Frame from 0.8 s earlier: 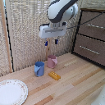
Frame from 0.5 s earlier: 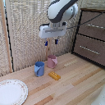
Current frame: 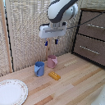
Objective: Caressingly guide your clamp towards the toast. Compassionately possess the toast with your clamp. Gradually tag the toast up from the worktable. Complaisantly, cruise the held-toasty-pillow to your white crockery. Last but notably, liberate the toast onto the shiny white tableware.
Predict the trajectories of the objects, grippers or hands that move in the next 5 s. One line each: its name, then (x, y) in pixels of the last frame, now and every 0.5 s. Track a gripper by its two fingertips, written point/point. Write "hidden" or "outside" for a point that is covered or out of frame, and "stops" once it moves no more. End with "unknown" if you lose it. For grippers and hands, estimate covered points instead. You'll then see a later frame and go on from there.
orange-brown toast loaf: (54, 76) (54, 76) (54, 76) (54, 76) (54, 76) (54, 76) (54, 76) (53, 76) (54, 72) (51, 66) (48, 61)
gripper: (56, 43)/(47, 45) (56, 43)/(47, 45) (58, 48)/(49, 49) (59, 54)/(51, 57) (58, 62)/(51, 64) (59, 69)/(51, 72) (59, 74)/(51, 77) (57, 76)/(52, 78) (57, 72)/(52, 74) (56, 60)/(51, 62) (51, 57)/(46, 59)

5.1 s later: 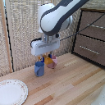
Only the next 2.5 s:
orange-brown toast loaf: (47, 60) (36, 65) (24, 69) (14, 78) (9, 87) (9, 90)
gripper: (50, 58)/(45, 60) (40, 63)/(34, 65) (27, 67)/(19, 70) (16, 76)/(7, 79) (10, 89)/outside (8, 92)/outside

